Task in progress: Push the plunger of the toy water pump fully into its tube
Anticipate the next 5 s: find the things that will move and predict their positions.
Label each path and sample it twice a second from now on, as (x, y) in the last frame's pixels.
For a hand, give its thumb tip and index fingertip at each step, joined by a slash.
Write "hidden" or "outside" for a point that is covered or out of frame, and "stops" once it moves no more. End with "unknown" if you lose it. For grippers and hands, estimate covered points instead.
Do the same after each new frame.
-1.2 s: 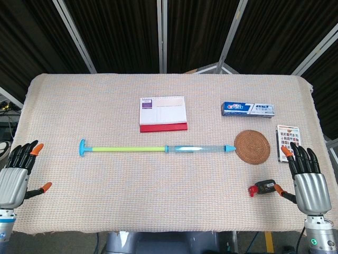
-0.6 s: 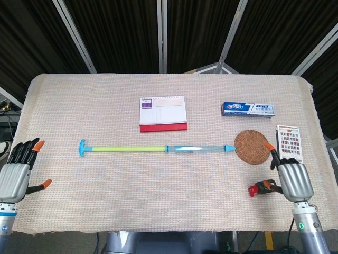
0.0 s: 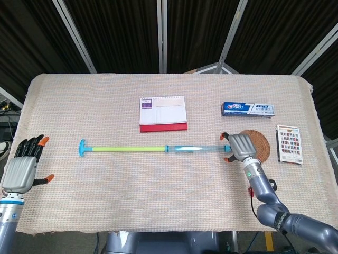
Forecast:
green and blue toy water pump: (157, 149) (157, 149) (157, 149) (156, 148) (156, 149) (156, 149) (157, 149) (159, 148) (163, 147) (168, 148) (168, 151)
left robot hand: (53, 175)/(48, 138) (53, 175)/(49, 138) (55, 173)/(51, 136) (68, 162)/(66, 131) (85, 153)/(87, 142) (86, 154)/(88, 145) (88, 153)/(90, 145) (96, 151)/(98, 144) (107, 150)/(108, 143) (122, 151)/(124, 144) (127, 155)/(130, 138)
right robot hand: (224, 159)/(221, 139) (215, 155)/(213, 142) (213, 154)/(211, 144) (212, 153)/(211, 145) (212, 153)/(211, 145) (212, 153)/(211, 145) (212, 153)/(212, 145) (208, 153)/(207, 145) (202, 152)/(201, 144) (196, 153)/(195, 145) (197, 156)/(194, 138)

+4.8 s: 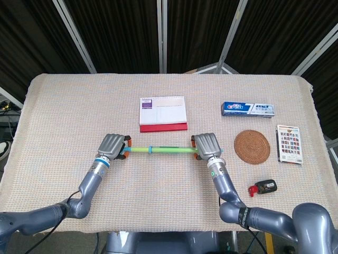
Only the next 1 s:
left robot hand: (128, 152)/(130, 146) (125, 158)/(129, 125) (80, 157)/(73, 120)
right robot hand: (195, 155)/(194, 147) (200, 157)/(194, 125) (244, 162)/(241, 125)

